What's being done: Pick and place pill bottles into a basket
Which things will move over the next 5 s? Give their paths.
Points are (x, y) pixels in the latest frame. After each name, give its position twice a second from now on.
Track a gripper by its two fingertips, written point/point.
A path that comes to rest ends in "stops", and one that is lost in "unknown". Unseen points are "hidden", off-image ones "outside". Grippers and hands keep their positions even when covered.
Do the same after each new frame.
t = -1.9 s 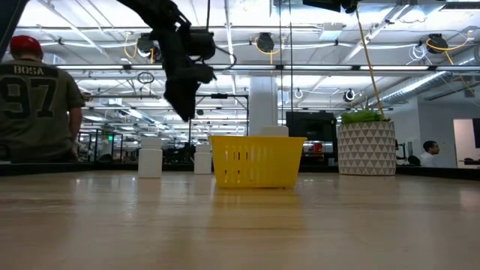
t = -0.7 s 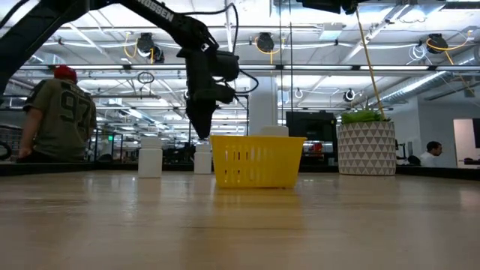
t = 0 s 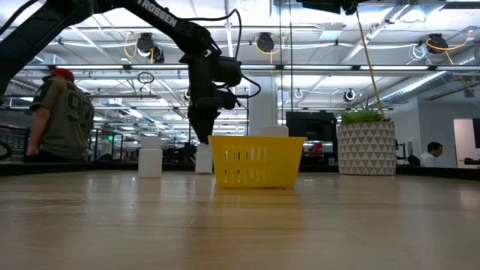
small white pill bottle: (204, 158) (206, 159) (205, 159) (204, 159) (204, 159) (204, 159) (205, 159) (208, 143) (213, 103) (212, 69) (215, 103)
robot's left gripper: (206, 144)/(210, 144) (208, 144)/(212, 143) (204, 143)/(207, 144) (205, 143)/(208, 144) (206, 144)/(209, 144) (204, 154)/(207, 155) (205, 153)/(208, 154) (209, 152)/(211, 153) (214, 109)/(215, 107) (211, 53)/(208, 46) (220, 97)/(217, 93)
robot's right gripper: outside/(302, 4) outside/(302, 5) outside/(303, 4) outside/(303, 4) outside/(303, 4) outside/(303, 4) outside/(303, 4) outside/(303, 5) outside/(306, 4) outside outside

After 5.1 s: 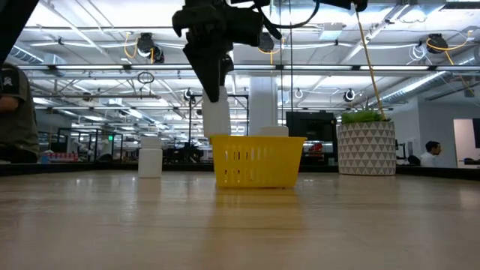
small white pill bottle: (216, 113) (226, 110) (225, 125) (225, 135) (225, 143) (223, 154) (222, 157) stops
large white pill bottle: (274, 155) (274, 155) (274, 155) (273, 155) (271, 155) (269, 155) (266, 155) (262, 156) stops
yellow plastic basket: (257, 161) (257, 161) (257, 161) (256, 161) (255, 161) (253, 161) (250, 161) (246, 161) stops
robot's left gripper: (221, 103)/(217, 99) (230, 103)/(227, 99) (230, 115)/(227, 110) (230, 130)/(226, 126) (230, 132)/(226, 129) (227, 148)/(224, 146) (225, 149)/(219, 146) (230, 131)/(222, 125) (186, 91)/(179, 87) (141, 118)/(137, 116) (149, 135)/(149, 128)

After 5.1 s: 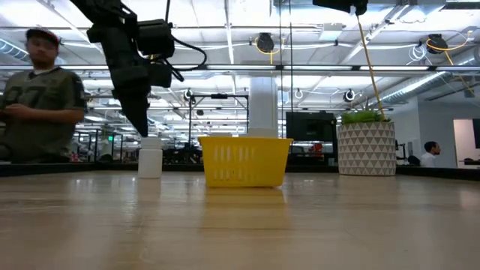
robot's left gripper: (149, 136)/(148, 130) (155, 134)/(153, 127) (152, 132)/(151, 128) (154, 144)/(150, 141) (158, 148)/(152, 145) (156, 148)/(151, 145) (149, 152)/(145, 151) (154, 152)/(152, 151) (159, 151)/(157, 150) (160, 151)/(158, 150) (165, 150)/(163, 149)

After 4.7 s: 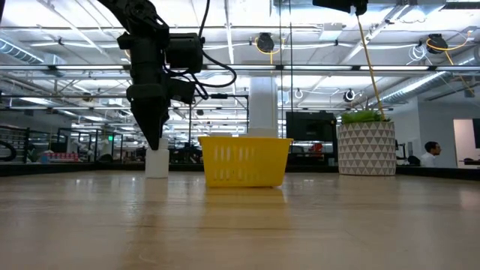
small white pill bottle: (221, 157) (221, 157) (221, 157) (221, 157) (221, 157) (221, 157) (221, 157) (220, 157) (218, 157) (214, 157) (210, 157)
white pill bottle: (157, 158) (158, 158) (158, 158) (166, 135) (182, 103) (196, 99) (210, 94) (217, 105) (211, 128) (208, 140) (205, 151)
large white pill bottle: (262, 156) (262, 156) (262, 156) (262, 156) (262, 156) (262, 156) (262, 156) (261, 156) (255, 155) (246, 155) (238, 155)
yellow plastic basket: (245, 161) (245, 161) (245, 161) (245, 161) (245, 161) (245, 161) (245, 161) (244, 161) (237, 161) (226, 161) (219, 161)
robot's left gripper: (161, 151)/(158, 150) (162, 151)/(160, 149) (162, 151)/(160, 149) (159, 148)/(155, 147) (189, 87)/(185, 81) (202, 92)/(196, 83) (214, 88)/(207, 78) (223, 90)/(218, 80) (215, 120)/(208, 113) (213, 127)/(207, 122) (210, 142)/(204, 138)

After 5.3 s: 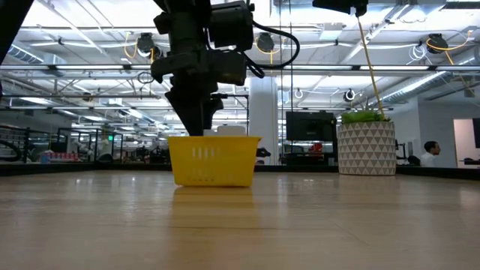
robot's left gripper: (208, 146)/(202, 143) (207, 148)/(197, 144) (212, 133)/(201, 129) (162, 114)/(142, 106) (98, 73)/(67, 52) outside outside outside outside outside outside

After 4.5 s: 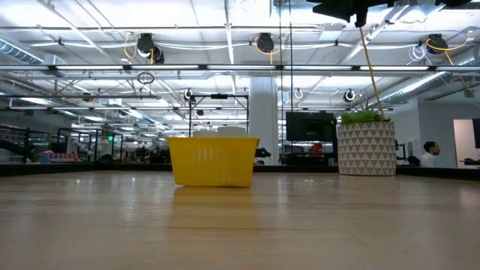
white pill bottle: hidden hidden hidden hidden hidden hidden hidden (113, 42) (172, 56) (191, 86) (189, 97)
robot's left gripper: outside outside outside outside outside outside outside (136, 25)/(127, 16) (173, 59)/(166, 53) (193, 80)/(186, 74) (196, 88)/(187, 82)

